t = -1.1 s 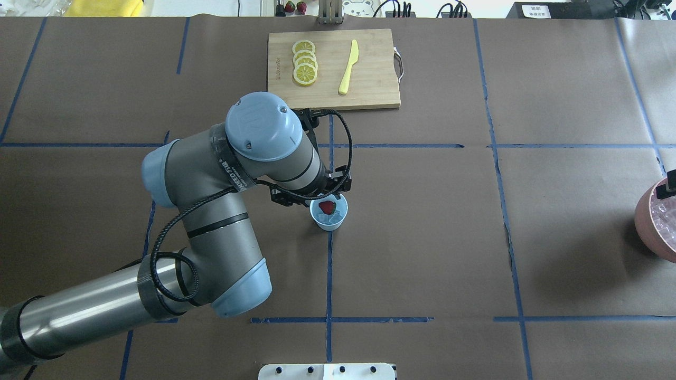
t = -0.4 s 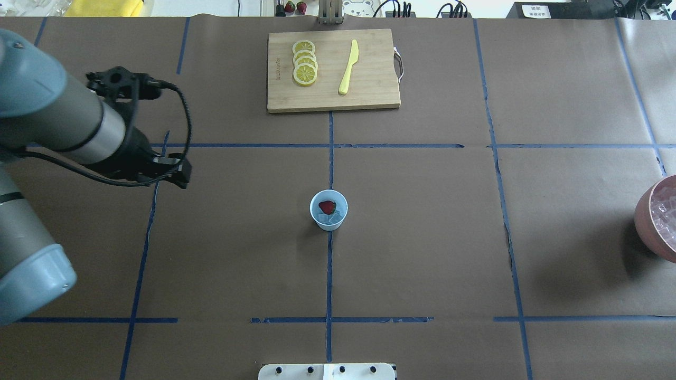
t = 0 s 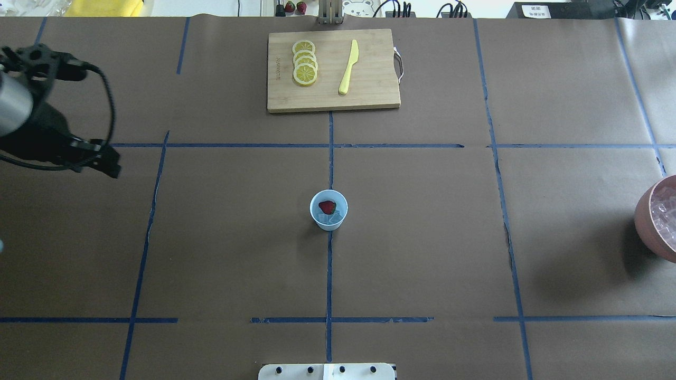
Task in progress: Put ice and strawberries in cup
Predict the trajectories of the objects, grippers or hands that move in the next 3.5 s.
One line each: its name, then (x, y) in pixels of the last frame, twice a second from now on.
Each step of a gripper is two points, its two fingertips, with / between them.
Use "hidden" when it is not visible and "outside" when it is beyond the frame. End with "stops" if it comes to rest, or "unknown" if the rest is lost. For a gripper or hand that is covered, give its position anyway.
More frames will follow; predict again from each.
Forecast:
robot's left gripper: (7, 153)/(40, 162) outside outside outside outside outside stops

